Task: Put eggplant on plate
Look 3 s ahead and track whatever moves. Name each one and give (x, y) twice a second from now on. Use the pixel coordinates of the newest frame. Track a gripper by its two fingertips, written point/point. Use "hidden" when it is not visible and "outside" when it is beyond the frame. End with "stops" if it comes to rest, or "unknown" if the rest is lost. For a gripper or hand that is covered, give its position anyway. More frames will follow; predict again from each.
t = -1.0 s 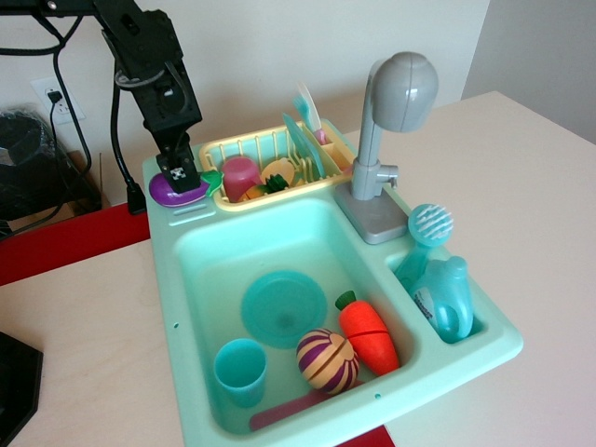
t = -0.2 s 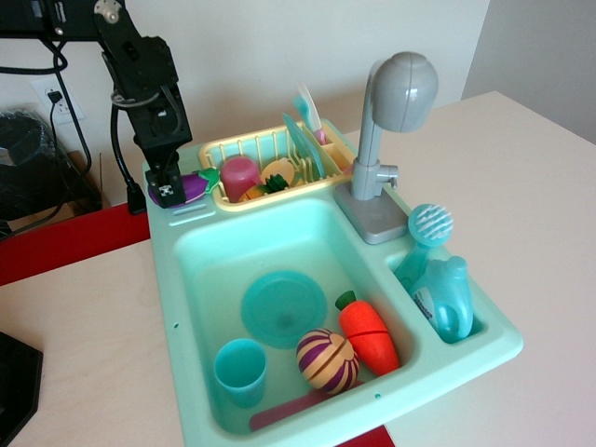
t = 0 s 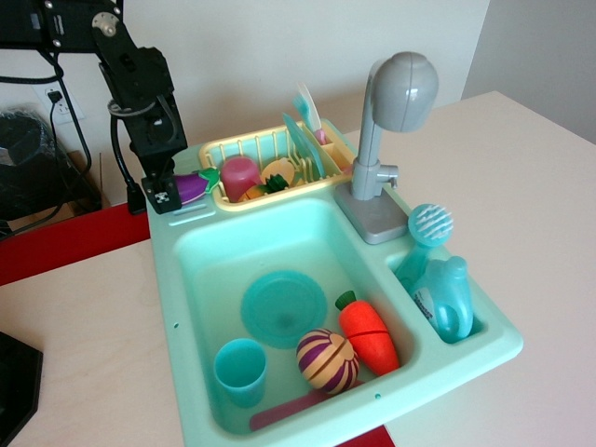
purple toy eggplant: (183, 188) (180, 184) (185, 189) (235, 202) (269, 242) (276, 273) (277, 295)
black robot gripper: (169, 210)/(165, 182) (166, 214)/(161, 185) (170, 222)/(164, 191) (219, 235)/(210, 203) (247, 274)/(239, 241) (247, 305)/(242, 270) (242, 327)/(238, 292)

